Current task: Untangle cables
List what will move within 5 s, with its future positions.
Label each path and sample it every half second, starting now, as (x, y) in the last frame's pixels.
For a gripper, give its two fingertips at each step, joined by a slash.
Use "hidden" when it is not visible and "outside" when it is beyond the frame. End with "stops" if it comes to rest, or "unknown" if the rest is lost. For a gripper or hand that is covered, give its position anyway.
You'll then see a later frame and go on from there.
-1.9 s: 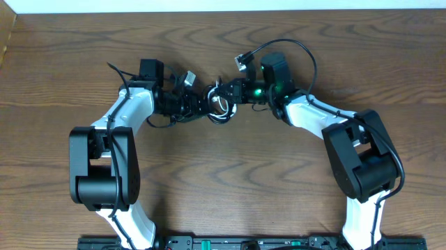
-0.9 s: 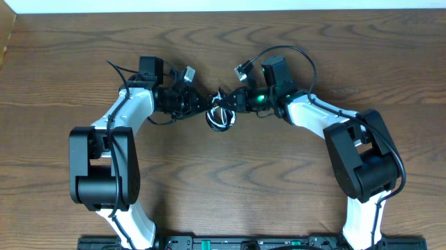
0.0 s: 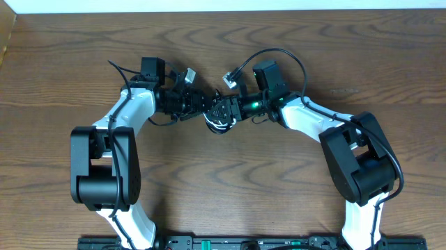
black cable: (219, 116) (218, 117) (216, 116) (215, 115) (215, 115) (216, 116) (217, 117) (206, 106) stops
white cable: (220, 117) (218, 118) (217, 119) (216, 118) (216, 118) (217, 118) (218, 118) (208, 108) (208, 108) (210, 110) (210, 104)
robot's left gripper: (205, 110)/(216, 105) (204, 110)/(216, 105) (197, 114)/(209, 108) (186, 116)/(198, 108) (192, 118)/(206, 112) (197, 117)/(209, 114) (205, 118)/(206, 118) (195, 104)/(195, 103) (196, 106)/(196, 105) (201, 110)/(201, 109) (202, 111)/(202, 110)
robot's right gripper: (208, 115)/(215, 113) (212, 118)/(221, 115) (218, 113)/(227, 111) (219, 114)/(227, 112) (219, 114)/(227, 112) (219, 114)/(227, 112) (223, 114)/(229, 113) (241, 109)/(249, 111) (231, 114)/(237, 116) (212, 122)/(222, 122) (210, 113)/(221, 114)

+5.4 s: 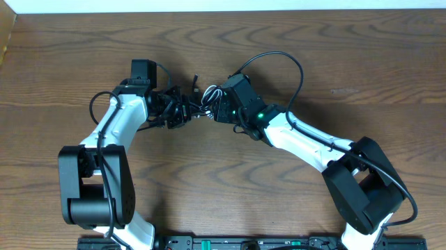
black cable: (204, 103) (207, 107) (211, 111) (207, 110) (204, 109) (205, 107) (206, 107) (206, 105) (204, 101) (211, 110) (219, 120)
white cable: (210, 99) (212, 99) (211, 109) (209, 111) (207, 111) (208, 107) (209, 105) (208, 102) (206, 97) (214, 108) (222, 119)
robot's left gripper: (203, 111)/(203, 110) (203, 111)/(203, 110) (204, 111)/(204, 110) (204, 111)/(204, 110) (203, 111)/(203, 110) (203, 111)/(203, 110) (203, 111)/(203, 110) (203, 111)/(203, 110) (203, 111)/(203, 110) (200, 112)/(200, 111) (187, 111)/(188, 110)
robot's right gripper: (213, 106)/(225, 108) (226, 106)/(239, 108) (228, 114)/(243, 114) (210, 119)/(224, 118) (207, 113)/(219, 114) (217, 112)/(226, 113) (222, 109)/(231, 110) (216, 111)/(225, 114) (213, 108)/(220, 110) (228, 115)/(228, 115) (249, 120)/(249, 120)

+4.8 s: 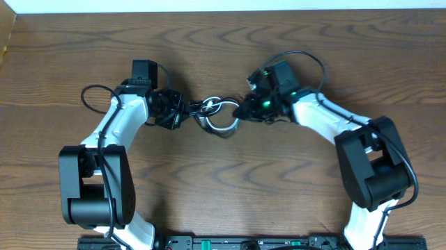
black cable: (215, 115) (223, 126) (228, 123) (230, 115) (236, 115) (237, 116) (239, 117) (238, 119) (221, 122) (187, 114) (200, 116)
white cable: (219, 113) (227, 125) (228, 122) (228, 112) (232, 113) (233, 114) (234, 116) (234, 118) (214, 122) (176, 111) (190, 113)
robot's left gripper: (190, 112)/(190, 111) (188, 111)/(189, 110) (189, 111)/(190, 111) (185, 112)/(186, 112) (185, 113)/(196, 109) (198, 127)/(211, 121) (208, 132)/(226, 126) (207, 140)/(218, 136) (185, 140)/(186, 140) (148, 101)/(150, 100) (150, 114)/(154, 112)
robot's right gripper: (235, 115)/(235, 115) (257, 133)/(257, 133) (279, 113)/(279, 113) (283, 96)/(283, 96) (275, 96)/(275, 96) (268, 97)/(268, 97) (268, 97)/(268, 97) (268, 98)/(268, 98) (267, 97)/(267, 97) (260, 95)/(260, 95) (269, 86)/(269, 86)

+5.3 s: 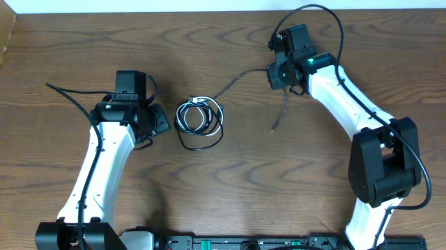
robot's left gripper: (148, 130)/(164, 123) (140, 135)/(172, 122) (140, 135)/(172, 122) (140, 135)/(172, 122) (140, 135)/(172, 122) (140, 135)/(172, 122) (140, 135)/(172, 122) (140, 135)/(172, 122) (140, 135)/(172, 122) (140, 135)/(172, 122) (140, 125)/(172, 112)
robot's right gripper: (272, 74)/(277, 73) (259, 77)/(289, 69) (259, 77)/(288, 69) (259, 77)/(288, 69) (259, 77)/(288, 69) (259, 77)/(288, 69) (259, 77)/(288, 69) (259, 77)/(288, 69) (259, 77)/(288, 69) (259, 77)/(289, 69) (255, 79)/(282, 71)

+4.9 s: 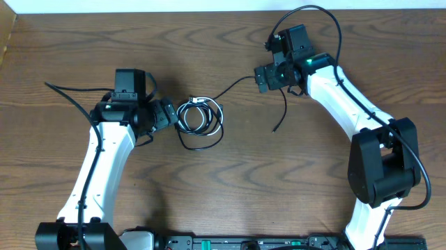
black cable: (209, 117) (209, 117) (209, 117) (209, 117) (209, 117) (209, 117) (209, 117) (209, 117) (209, 117) (206, 118) (200, 121)
robot's left gripper: (140, 129)/(172, 116) (140, 123)/(171, 109) (140, 123)/(171, 109) (140, 123)/(171, 109) (140, 123)/(171, 109) (140, 123)/(171, 109) (142, 111)/(171, 98) (164, 116)/(172, 112) (173, 129)/(180, 125) (176, 116)/(177, 116) (177, 103)/(178, 102)
robot's right gripper: (257, 79)/(286, 70) (253, 81)/(263, 78) (251, 82)/(263, 79) (250, 83)/(263, 78) (250, 83)/(264, 78) (245, 87)/(269, 79) (251, 87)/(264, 83) (243, 92)/(247, 91) (230, 104)/(236, 101) (227, 105)/(237, 101) (210, 100)/(223, 94)

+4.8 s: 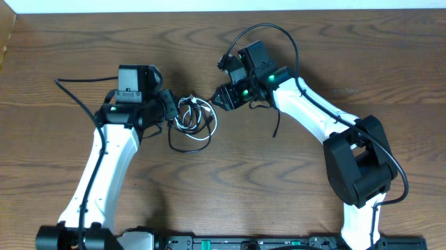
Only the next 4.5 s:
black cable: (201, 120) (200, 121) (199, 122) (201, 121) (207, 118) (215, 116) (221, 114) (227, 112) (222, 113) (212, 114)
white cable: (195, 117) (195, 118) (196, 119) (197, 116) (201, 111) (210, 110) (217, 106) (224, 103) stops
robot's left gripper: (173, 105)/(174, 104) (179, 111)/(180, 110) (174, 129)/(186, 125) (179, 127)/(180, 126) (183, 102)/(184, 102) (198, 102)/(199, 102) (207, 103)/(208, 103) (204, 114)/(204, 114) (172, 129)/(174, 129) (147, 139)/(148, 138)
robot's right gripper: (212, 101)/(225, 95) (210, 102)/(224, 96) (211, 103)/(224, 96) (214, 104)/(230, 98) (212, 107)/(226, 100) (205, 104)/(219, 96) (205, 94)/(220, 84) (230, 90)/(250, 80) (243, 93)/(263, 85) (247, 95)/(266, 87)

